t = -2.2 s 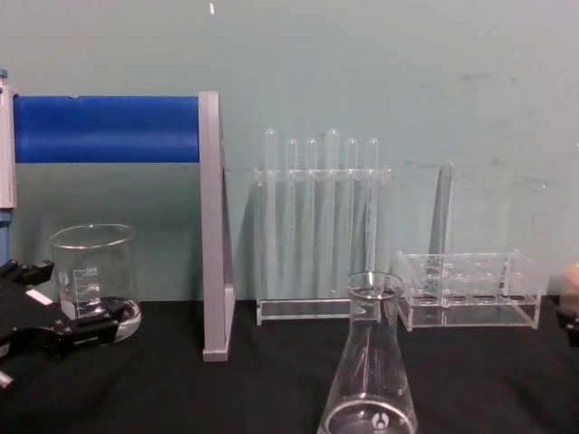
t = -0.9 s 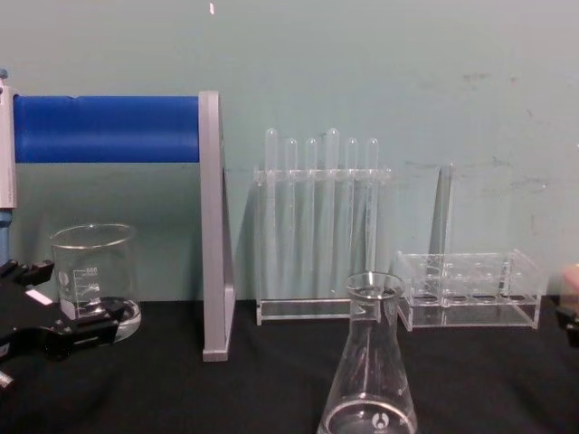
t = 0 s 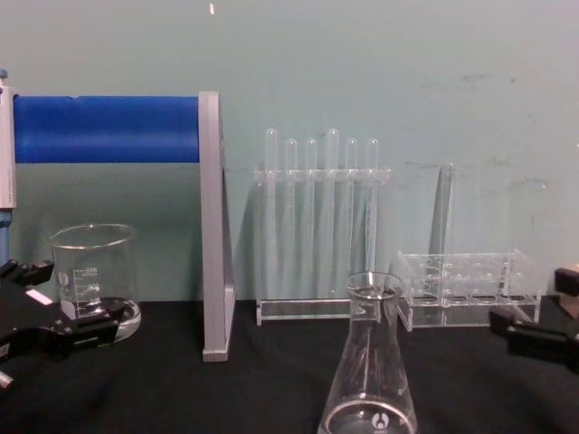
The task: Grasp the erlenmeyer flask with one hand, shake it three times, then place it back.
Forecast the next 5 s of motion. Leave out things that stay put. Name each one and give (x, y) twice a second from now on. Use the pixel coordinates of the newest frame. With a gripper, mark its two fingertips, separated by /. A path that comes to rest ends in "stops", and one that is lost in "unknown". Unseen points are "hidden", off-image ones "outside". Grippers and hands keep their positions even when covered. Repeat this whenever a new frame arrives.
glass erlenmeyer flask: (369, 383) (369, 383) (369, 383) (369, 383) (369, 383) (370, 383) (372, 382) (382, 366) (398, 332) (418, 272) (422, 270)
robot's right gripper: (495, 313)/(559, 275) (442, 324)/(502, 288) (403, 335)/(460, 299) (362, 334)/(418, 297) (334, 326)/(390, 290) (331, 323)/(388, 288) (339, 317)/(380, 292) (347, 311)/(374, 295) (369, 255)/(397, 241) (391, 196)/(422, 184) (395, 194)/(426, 182)

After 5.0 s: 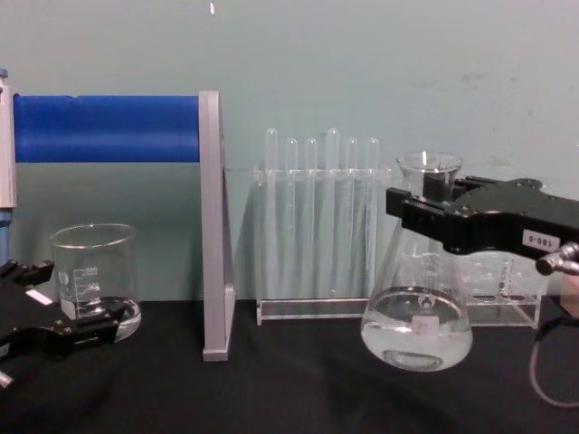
glass erlenmeyer flask: (422, 270) (400, 278) (379, 287) (316, 308) (279, 323) (303, 306) (387, 276) (465, 262) (493, 261) (439, 279) (356, 305)
robot's right gripper: (395, 194)/(426, 182) (392, 197)/(423, 186) (351, 208)/(382, 195) (283, 224)/(314, 207) (243, 236)/(274, 216) (268, 223)/(299, 207) (359, 200)/(390, 189) (451, 186)/(484, 178) (483, 185)/(518, 178) (421, 201)/(453, 191) (324, 226)/(356, 211)

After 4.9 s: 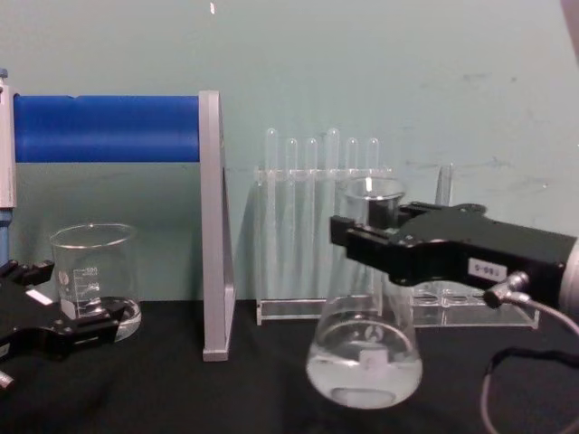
glass erlenmeyer flask: (366, 302) (316, 316) (319, 310) (388, 274) (460, 255) (502, 252) (509, 253) (476, 261) (434, 271) (393, 281) (393, 286)
robot's right gripper: (337, 223)/(369, 209) (282, 232)/(314, 214) (274, 231)/(306, 213) (358, 198)/(389, 185) (437, 182)/(468, 172) (484, 179)/(517, 170) (496, 179)/(529, 171) (447, 188)/(479, 179) (391, 197)/(422, 186) (365, 203)/(396, 190) (365, 208)/(395, 195)

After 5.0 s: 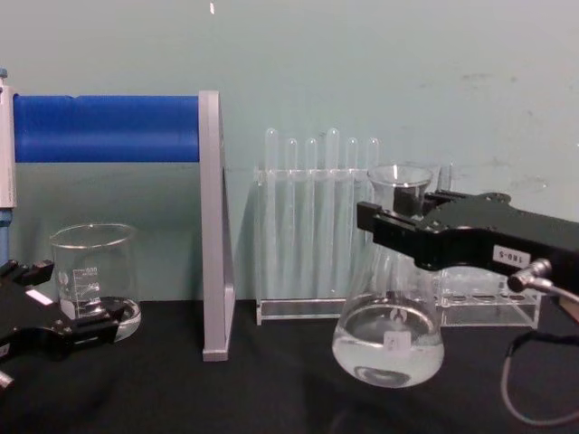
glass erlenmeyer flask: (393, 286) (381, 307) (369, 336) (357, 364) (351, 380) (351, 383) stops
robot's right gripper: (365, 208)/(395, 195) (354, 232)/(384, 218) (337, 269)/(365, 254) (324, 295)/(352, 279) (321, 307)/(349, 290) (320, 316)/(348, 299) (318, 317)/(350, 297) (305, 326)/(363, 290) (305, 330)/(366, 291) (335, 339)/(393, 294) (401, 300)/(460, 261)

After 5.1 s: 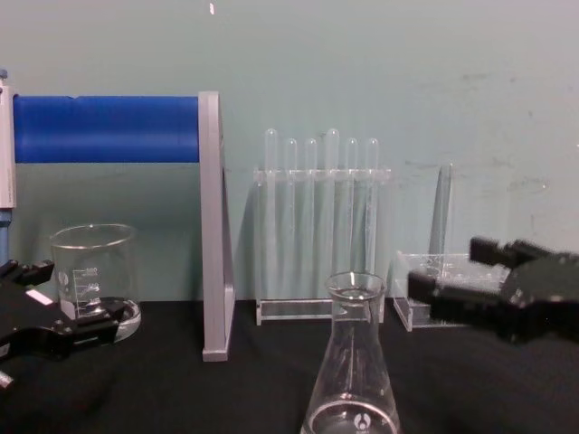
robot's right gripper: (413, 278)/(475, 243) (468, 280)/(540, 243) (476, 304)/(546, 260) stops

